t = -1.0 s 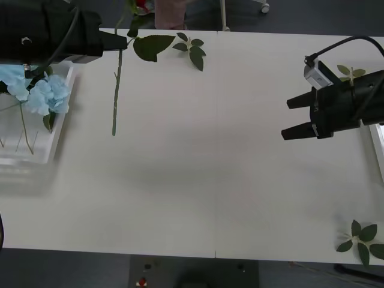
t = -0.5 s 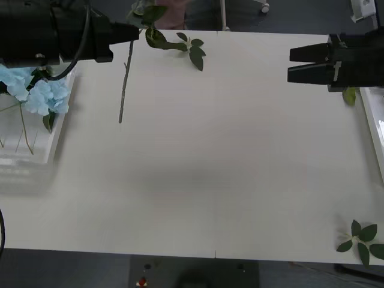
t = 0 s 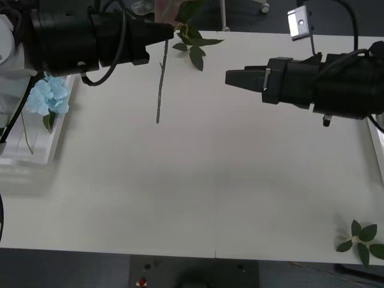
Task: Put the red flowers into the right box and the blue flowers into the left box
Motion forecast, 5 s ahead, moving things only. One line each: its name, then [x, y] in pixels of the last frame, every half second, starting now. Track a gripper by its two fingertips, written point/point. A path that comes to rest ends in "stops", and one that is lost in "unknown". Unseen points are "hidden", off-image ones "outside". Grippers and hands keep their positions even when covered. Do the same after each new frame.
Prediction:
red rose with leafy stem: [176, 39] [193, 42] [194, 43] [195, 43] [200, 45] [283, 41] hidden hidden hidden hidden [379, 101]
robot's left gripper: [169, 28]/[169, 28] [189, 38]/[189, 38] [191, 38]/[190, 38] [191, 38]/[190, 38] [197, 41]/[186, 35] [199, 39]/[179, 27] [102, 56]/[86, 41] [77, 72]/[63, 62] [104, 107]/[101, 92] [110, 123]/[115, 86] [120, 137]/[124, 104]
robot's right gripper: [229, 73]/[245, 69] [178, 98]/[199, 101] [157, 97]/[177, 103] [167, 100]/[168, 100] [168, 99]/[169, 100] [230, 86]/[231, 86] [380, 56]/[381, 56] outside outside outside outside

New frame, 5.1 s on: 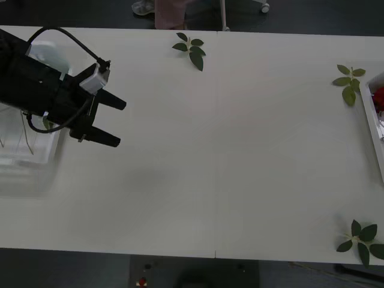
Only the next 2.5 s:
robot's left gripper: [118, 141]/[124, 108] [118, 147]/[128, 113] [126, 154]/[135, 120] stops
robot's right gripper: outside outside outside [328, 105]/[321, 71] [292, 156]/[289, 122] [285, 161]/[284, 127]

